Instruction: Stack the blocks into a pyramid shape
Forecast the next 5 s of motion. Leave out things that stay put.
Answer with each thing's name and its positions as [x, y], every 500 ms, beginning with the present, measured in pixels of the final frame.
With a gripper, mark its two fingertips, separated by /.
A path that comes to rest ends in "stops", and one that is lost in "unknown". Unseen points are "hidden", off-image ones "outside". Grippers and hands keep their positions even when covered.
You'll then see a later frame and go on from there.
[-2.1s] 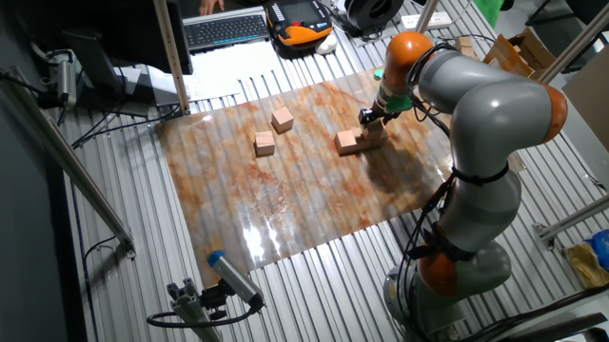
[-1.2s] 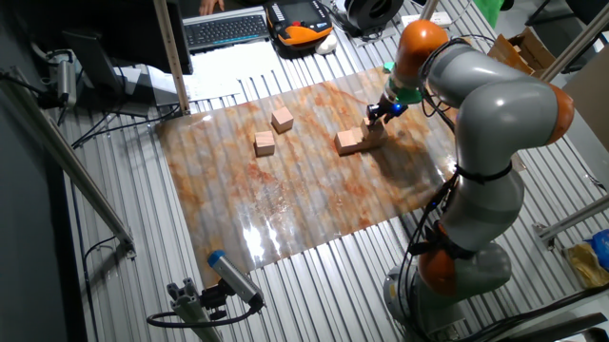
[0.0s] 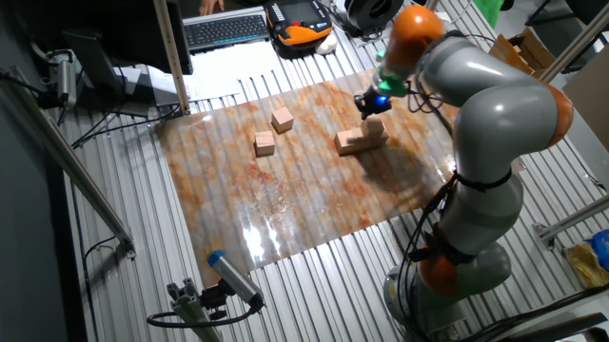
gripper: [362, 117]/[362, 117] [349, 122]/[349, 122] [344, 126]/[344, 126] [341, 132]/[341, 132] [340, 138]/[340, 138] stops

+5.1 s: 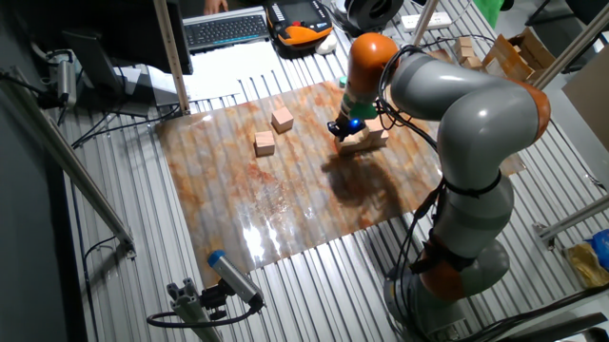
gripper: [340, 138]/[340, 138] [339, 138]/[339, 138] [336, 137]/[336, 137] [325, 135]/[325, 135] [311, 133]/[311, 133] [297, 133]/[297, 133] [288, 129]/[288, 129] [282, 129]/[282, 129] [273, 131]/[273, 131] [269, 131]/[269, 131] [267, 132]/[268, 131]

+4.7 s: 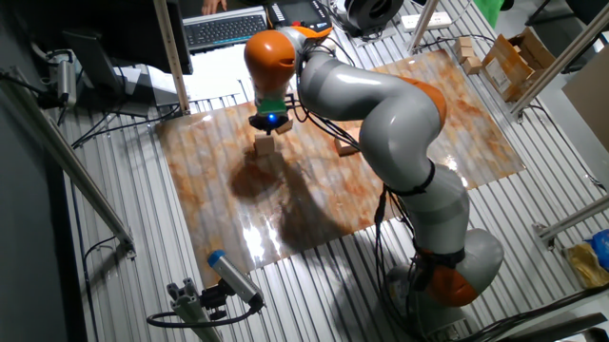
gripper: [269, 131]/[269, 131] [266, 132]/[268, 131] [262, 132]/[270, 132] [262, 132]/[271, 131] [259, 131]/[274, 130] [259, 132]/[273, 131] stops

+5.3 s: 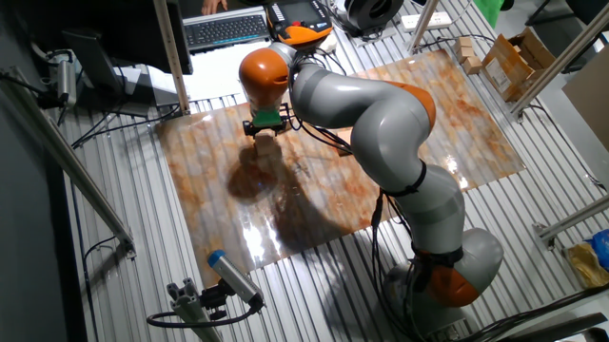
wooden cube: [265, 143] [265, 143] [265, 143] [265, 143] [265, 143] [265, 143] [265, 143] [266, 141] [266, 140] [270, 138] [283, 132]
gripper: [255, 135]/[274, 133] [255, 135]/[274, 133] [255, 136]/[274, 135] [254, 138]/[273, 136] [255, 138]/[274, 136] [255, 139]/[274, 137] [256, 140]/[273, 137] [257, 139]/[273, 136] [257, 137]/[273, 135] [261, 133]/[277, 132] [274, 129]/[291, 128]

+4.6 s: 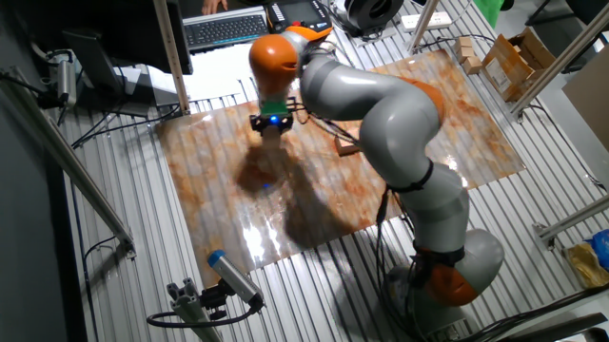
wooden cube: [271, 137] [285, 131] [300, 127] [312, 124] [326, 125] [329, 128] [332, 130] [335, 133] stops
gripper: [263, 132]/[280, 131] [276, 129]/[293, 128] [291, 122]/[308, 121] [306, 121]/[323, 121] [316, 120]/[333, 122] [324, 123]/[340, 128] [327, 122]/[342, 129] [331, 125]/[344, 134] [332, 125]/[343, 136] stops

